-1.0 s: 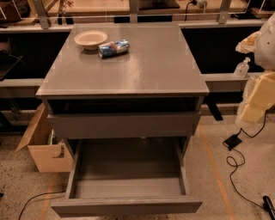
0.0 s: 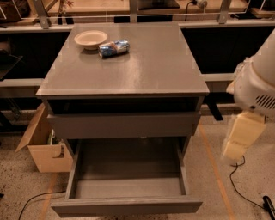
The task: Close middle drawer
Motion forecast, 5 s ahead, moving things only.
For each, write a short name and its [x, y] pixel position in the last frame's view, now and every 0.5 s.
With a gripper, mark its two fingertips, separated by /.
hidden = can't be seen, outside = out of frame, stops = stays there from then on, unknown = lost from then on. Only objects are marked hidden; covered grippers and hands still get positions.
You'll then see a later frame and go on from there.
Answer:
robot gripper: [229, 163]/[226, 150] [205, 200]/[204, 188] [198, 216]/[197, 204] [187, 218]/[187, 215] [177, 218]/[177, 218] [167, 218]/[167, 218] [162, 218]/[162, 218] [158, 218]/[158, 218] [158, 218]/[158, 218] [160, 218]/[160, 218] [162, 218]/[161, 215]

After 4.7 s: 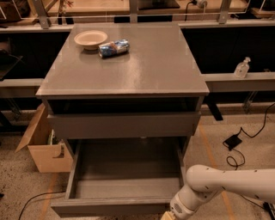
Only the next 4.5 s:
grey wooden drawer: [128, 177] [128, 175] [128, 172] [128, 170] [128, 167] [128, 162] [128, 156] [128, 152] [128, 150] [128, 149]
robot gripper: [161, 218]/[161, 218] [162, 217]/[161, 213] [162, 212]/[160, 207] [161, 205]/[158, 201] [159, 197]/[157, 193] [157, 185]/[154, 182] [154, 173]/[151, 170] [151, 164]/[149, 161] [150, 161]/[148, 158] [149, 160]/[147, 156]

